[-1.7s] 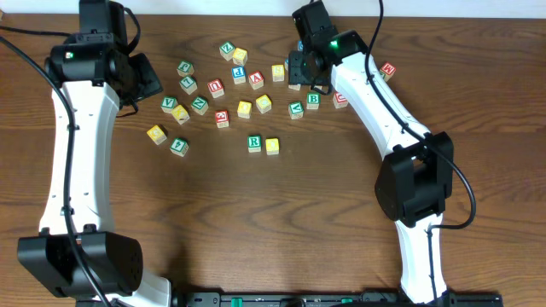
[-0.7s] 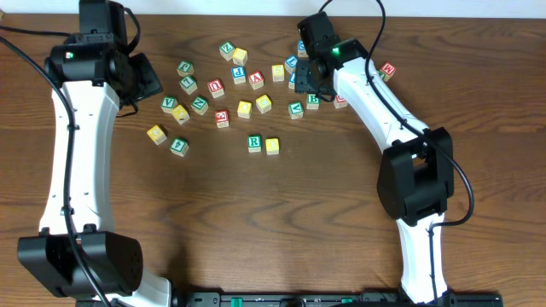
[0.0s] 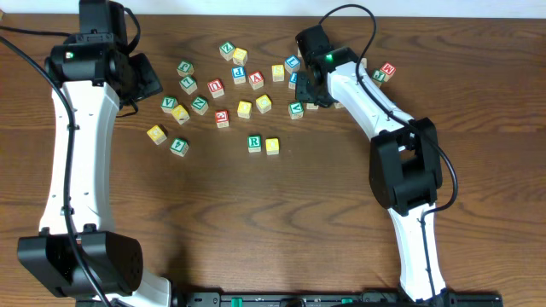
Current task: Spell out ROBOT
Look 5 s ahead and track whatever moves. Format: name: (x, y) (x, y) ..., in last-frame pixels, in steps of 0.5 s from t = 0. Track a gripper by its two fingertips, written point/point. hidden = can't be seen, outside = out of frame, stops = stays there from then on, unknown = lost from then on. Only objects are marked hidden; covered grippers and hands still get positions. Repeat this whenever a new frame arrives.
green B block: (313, 101) (312, 102) (316, 96) (307, 109) (297, 126) (293, 134) (289, 142) stops
robot's right gripper: (306, 94)/(319, 95) (309, 95)/(317, 96) (314, 90)/(321, 91) (305, 105)/(313, 105) (292, 133)/(301, 132) (285, 143)/(294, 142) (284, 137)/(293, 137) (284, 137)/(293, 136) (282, 137)/(295, 136) (276, 120)/(292, 119) (275, 121)/(291, 119)

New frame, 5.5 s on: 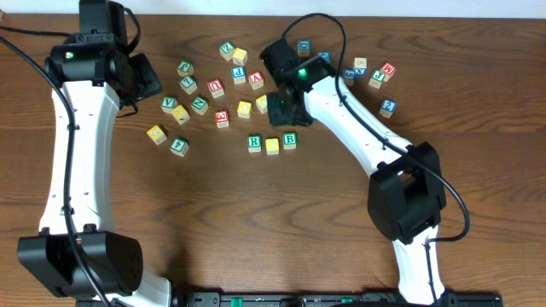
robot's left gripper: (125, 94)/(150, 84) (125, 94)/(150, 84) (125, 94)/(149, 84) (104, 96)/(130, 86) (98, 98)/(123, 87) stops
robot's right gripper: (278, 117)/(294, 115) (277, 89)/(296, 88) (264, 81)/(283, 80) (240, 90)/(258, 88) (233, 99)/(250, 97) (232, 103)/(249, 102) (237, 105)/(253, 105) (236, 105)/(252, 105) (243, 109)/(253, 108) (246, 109)/(254, 109) (273, 95)/(283, 94)

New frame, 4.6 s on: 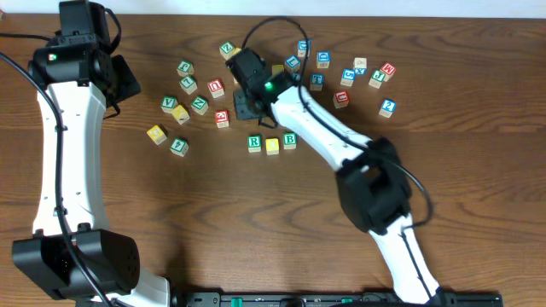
robot's right gripper: (247, 105)/(255, 104) (285, 101)/(295, 100) (304, 141)/(314, 140) (299, 143)/(311, 142) (306, 144)/(317, 144) (321, 157)/(321, 157) (313, 168)/(313, 168) (311, 164)/(311, 164) (307, 164)/(307, 164) (302, 169)/(302, 169) (302, 166)/(302, 166)

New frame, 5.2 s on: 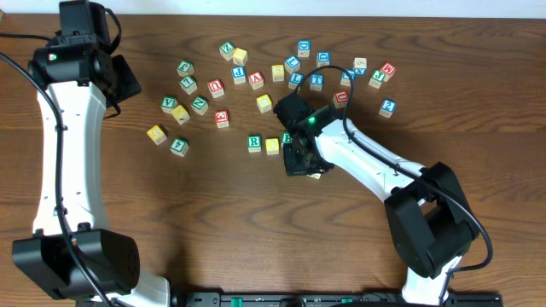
robot's right gripper: (303, 168)/(303, 168) (310, 182)/(310, 182) (320, 174)/(320, 174) (318, 167)/(318, 167) (312, 155)/(312, 155) (314, 159)/(314, 159) (309, 164)/(309, 164) (310, 165)/(310, 165) (307, 147)/(319, 145) (310, 145)/(329, 143) (311, 151)/(328, 150)

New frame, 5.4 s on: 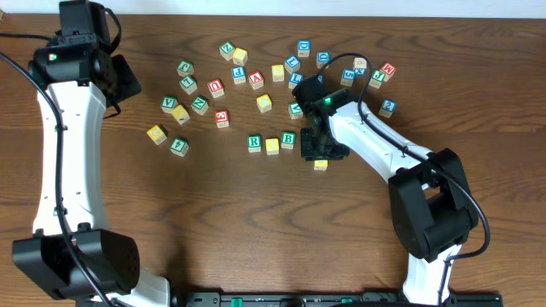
yellow O block: (321, 162) (322, 162) (317, 157) (311, 153) (311, 153) hidden hidden hidden (321, 140) (320, 140) (316, 141)
robot's right gripper: (314, 155)/(328, 155) (318, 158)/(326, 159) (312, 149)/(323, 152) (307, 137)/(319, 147) (302, 140)/(305, 140) (304, 161)/(304, 161) (303, 150)/(303, 150) (312, 140)/(312, 140) (317, 129)/(317, 129) (337, 135)/(337, 135) (325, 140)/(325, 140)

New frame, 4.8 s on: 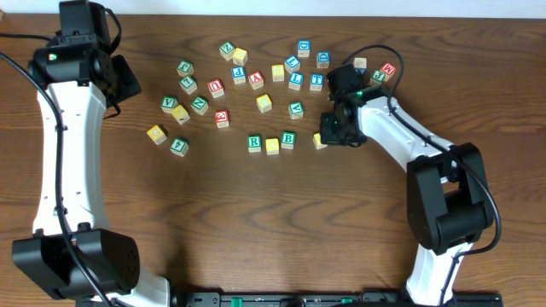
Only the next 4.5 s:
yellow O block: (320, 141) (311, 142) (301, 142) stops
blue T block: (317, 82) (317, 82) hidden hidden (317, 82) (317, 82) (317, 82) hidden hidden (325, 104)
robot's right gripper: (333, 137)/(333, 137) (319, 143)/(319, 143) (309, 143)/(309, 143) (310, 142)/(310, 142) (306, 72)/(331, 73) (306, 62)/(327, 64) (306, 70)/(325, 72) (308, 77)/(324, 78) (312, 76)/(320, 77) (318, 86)/(326, 86)

